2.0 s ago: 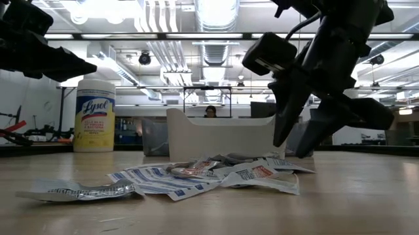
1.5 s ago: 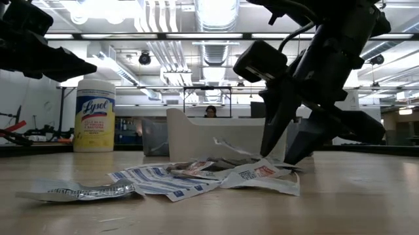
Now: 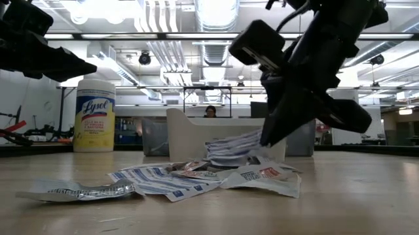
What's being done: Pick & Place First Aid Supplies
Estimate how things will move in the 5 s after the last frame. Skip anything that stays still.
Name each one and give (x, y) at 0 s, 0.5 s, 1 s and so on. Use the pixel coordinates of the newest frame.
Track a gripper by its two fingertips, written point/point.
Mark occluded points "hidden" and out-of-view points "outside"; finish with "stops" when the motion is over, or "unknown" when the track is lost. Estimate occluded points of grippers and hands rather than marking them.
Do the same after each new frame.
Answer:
blue-striped white packet: (238, 149) (239, 125) (242, 49) (196, 14) (228, 27) (269, 49) (268, 62) (267, 76) (266, 89) (268, 106) (268, 117)
robot's right gripper: (263, 146)/(263, 146) (268, 122)/(268, 122) (278, 48)/(278, 49) (222, 18)/(222, 18) (242, 31)/(242, 31) (284, 46)/(284, 46) (298, 64)/(298, 64) (287, 71)/(287, 71) (280, 84)/(280, 84) (278, 103)/(278, 103) (276, 120)/(277, 120)

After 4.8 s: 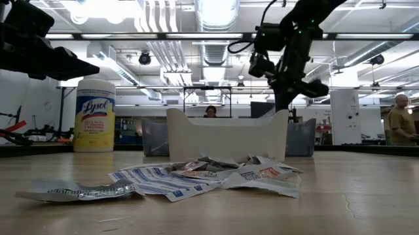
robot's left gripper: (96, 74)/(88, 73) (96, 74)/(88, 73) (96, 74)/(88, 73) (96, 75)/(88, 74) (96, 75)/(88, 74) (96, 74)/(88, 73) (97, 73)/(89, 71) (100, 65)/(92, 63) (120, 50)/(112, 47) (157, 27)/(152, 23) (190, 36)/(189, 34)
robot's right gripper: (277, 114)/(277, 114) (277, 123)/(277, 123) (277, 129)/(277, 129) (276, 129)/(276, 129) (271, 127)/(274, 129) (257, 109)/(261, 112) (260, 87)/(262, 88) (284, 69)/(284, 69) (297, 60)/(297, 60) (314, 49)/(314, 49) (329, 61)/(329, 61)

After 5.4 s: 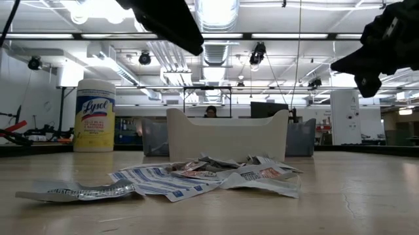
blue-striped white packet: (165, 182) (165, 182) (165, 182) (165, 182) (165, 182) (165, 183) (158, 180) (146, 179) (144, 127) (214, 17) (255, 12)
long silver printed wrapper: (80, 191) (80, 191) (80, 191) (80, 191) (80, 191) (80, 191) (78, 193) (63, 194) (37, 197) stops
robot's left gripper: (198, 50)/(199, 44) (164, 106)/(164, 92) (136, 118)/(138, 109) (121, 148)/(132, 144) (132, 153)/(145, 146) (132, 182)/(147, 180) (124, 195)/(134, 196) (128, 183)/(129, 183) (130, 103)/(130, 103) (198, 8)/(198, 8) (235, 14)/(235, 14)
robot's right gripper: (331, 68)/(331, 68) (331, 71)/(331, 71) (331, 72)/(331, 72) (331, 75)/(331, 75) (331, 75)/(331, 76) (331, 76)/(331, 76) (331, 76)/(331, 76) (331, 76)/(331, 76) (331, 76)/(331, 76) (331, 76)/(331, 76) (330, 46)/(330, 46)

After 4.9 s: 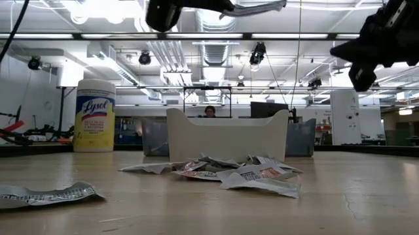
blue-striped white packet: (253, 9) (259, 25) (258, 31) (253, 40) (251, 45) (250, 47) (249, 52) (248, 56) (250, 58) (266, 74) (274, 87)
robot's left gripper: (231, 10)/(231, 10) (240, 24)/(240, 24) (240, 29)/(240, 29) (236, 38)/(236, 38) (235, 39)/(235, 39) (234, 41)/(234, 41) (233, 43)/(233, 43) (232, 44)/(232, 44) (232, 45)/(234, 43) (211, 43)/(223, 36) (176, 47)/(187, 43)
robot's right gripper: (330, 54)/(330, 54) (322, 31)/(320, 34) (295, 11)/(290, 27) (277, 21)/(274, 38) (264, 33)/(263, 48) (253, 47)/(252, 57) (249, 55)/(249, 61) (249, 57)/(249, 57) (253, 60)/(253, 60) (270, 75)/(270, 75) (277, 88)/(277, 88)

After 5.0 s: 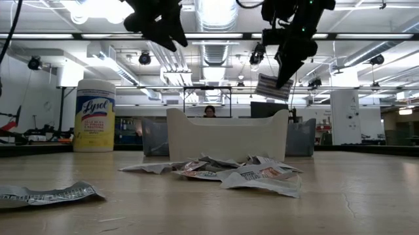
blue-striped white packet: (274, 87) (273, 104) (268, 112) (264, 119) hidden hidden hidden hidden hidden hidden hidden
robot's left gripper: (176, 47)/(187, 43) (170, 68)/(180, 64) (156, 83)/(164, 76) (145, 85)/(150, 76) (143, 87)/(148, 80) (143, 87)/(148, 80) (143, 88)/(149, 80) (144, 87)/(148, 80) (143, 89)/(147, 82) (142, 91)/(146, 84) (139, 96)/(143, 89)
robot's right gripper: (277, 88)/(277, 88) (277, 100)/(277, 100) (273, 117)/(273, 117) (271, 121)/(271, 121) (271, 134)/(271, 134) (275, 138)/(275, 138) (276, 137)/(274, 138) (281, 108)/(280, 112) (283, 70)/(283, 74) (297, 31)/(296, 34) outside

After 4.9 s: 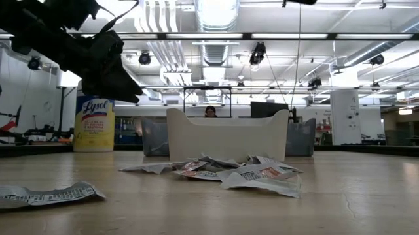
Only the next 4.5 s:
white bandage wrapper: (261, 185) (261, 185) (261, 185) (261, 185) (261, 185) (261, 185) (262, 181) (263, 178) (275, 182) (300, 187)
robot's left gripper: (139, 96)/(143, 89) (139, 96)/(143, 89) (137, 98)/(141, 92) (131, 102)/(129, 96) (127, 95)/(123, 88) (125, 98)/(121, 91) (125, 97)/(121, 92) (125, 97)/(120, 92) (124, 100)/(119, 95) (126, 97)/(121, 92)
robot's right gripper: outside outside outside (274, 44)/(275, 49) (275, 63)/(285, 81) (288, 116)/(305, 133) (273, 145)/(292, 156) (275, 179)/(295, 185) (286, 182)/(301, 186) (338, 187)/(347, 188)

